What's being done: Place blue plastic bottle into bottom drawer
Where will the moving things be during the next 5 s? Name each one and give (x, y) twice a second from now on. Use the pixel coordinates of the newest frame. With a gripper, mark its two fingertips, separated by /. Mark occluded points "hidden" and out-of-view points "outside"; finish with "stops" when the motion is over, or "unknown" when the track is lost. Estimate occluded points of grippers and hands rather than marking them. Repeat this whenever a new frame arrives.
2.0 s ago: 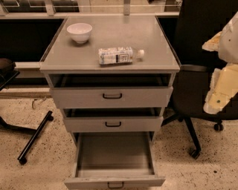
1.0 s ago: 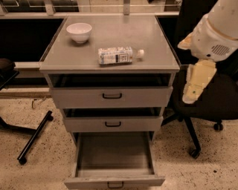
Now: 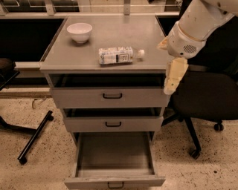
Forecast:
plastic bottle with blue and white label: (120, 56) (120, 56) (120, 56) (120, 56) (120, 56) (120, 56) (120, 56) (120, 56) (122, 51) (125, 44) (129, 37)
robot gripper with yellow fingers: (168, 92)/(158, 47) (155, 82)/(145, 40) (145, 77)/(133, 38) (137, 74)/(123, 38) (133, 71)/(119, 37) (129, 68)/(114, 36) (125, 68)/(111, 37) (123, 68)/(112, 43) (123, 63)/(116, 41) (125, 56)/(121, 35) (127, 48)/(125, 29)

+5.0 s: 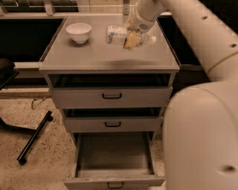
plastic bottle with blue and white label: (129, 37) (131, 27) (131, 24) (135, 43) (139, 71) (138, 79) (137, 102) (135, 119) (136, 125) (135, 135) (135, 146)
robot gripper with yellow fingers: (127, 48)/(125, 29) (128, 40)/(129, 18) (127, 37)/(129, 14) (131, 56)/(134, 33) (135, 82)/(138, 61) (134, 90)/(137, 69) (132, 112)/(136, 94) (130, 128)/(135, 111) (130, 133)/(136, 117) (130, 143)/(135, 128) (129, 153)/(135, 139)

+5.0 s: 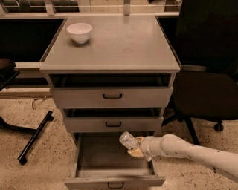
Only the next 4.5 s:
plastic bottle with blue and white label: (135, 146) (134, 149) (134, 154) (134, 157) (134, 157) (132, 156) (133, 157) (135, 160) stops
robot gripper with yellow fingers: (129, 153)/(135, 139) (129, 155)/(135, 142) (129, 160)/(135, 148) (128, 162)/(135, 151) (128, 162)/(134, 151) (127, 161)/(133, 149) (128, 162)/(134, 151) (130, 164)/(136, 154) stops

